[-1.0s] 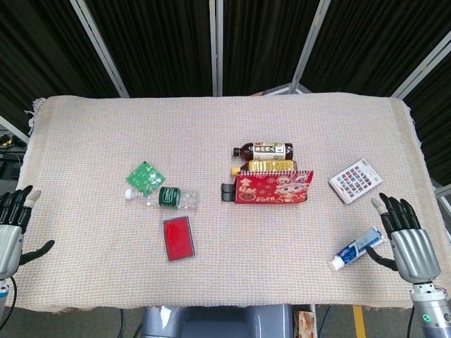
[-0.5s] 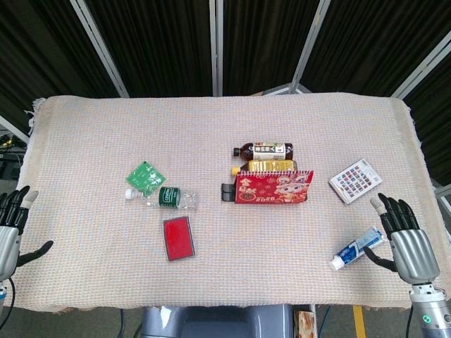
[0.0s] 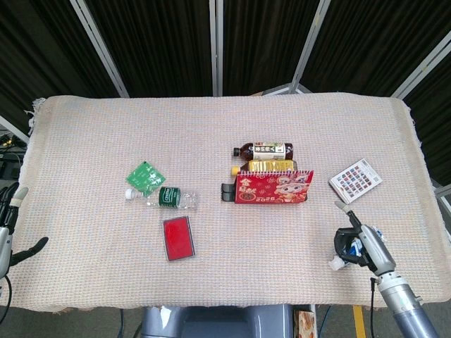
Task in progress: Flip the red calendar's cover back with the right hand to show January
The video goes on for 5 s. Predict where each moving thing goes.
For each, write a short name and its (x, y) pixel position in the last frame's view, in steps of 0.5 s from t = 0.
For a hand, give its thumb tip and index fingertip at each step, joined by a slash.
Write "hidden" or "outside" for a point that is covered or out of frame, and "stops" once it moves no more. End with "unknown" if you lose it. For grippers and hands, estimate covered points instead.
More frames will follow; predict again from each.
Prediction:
red desk calendar: (273, 187) (273, 187) (273, 187) (273, 187) (272, 185) (269, 186) (266, 181) (269, 170) (269, 167) (268, 167) (267, 171)
left robot hand: (47, 239)/(27, 189) (48, 239)/(28, 189) (49, 240)/(29, 190) (52, 240)/(33, 190) (54, 241)/(37, 191) (54, 241)/(36, 191) (55, 241)/(37, 191) (55, 240)/(37, 190) (55, 238)/(37, 189) (57, 239)/(40, 190) (58, 241)/(43, 191)
right robot hand: (340, 255)/(336, 202) (303, 253)/(300, 206) (294, 246)/(299, 207) (296, 241)/(297, 202) (291, 236)/(292, 197) (277, 235)/(276, 197) (279, 219)/(276, 194) (292, 184)/(294, 151) (294, 179)/(303, 136) (302, 201)/(309, 155) (320, 211)/(327, 160)

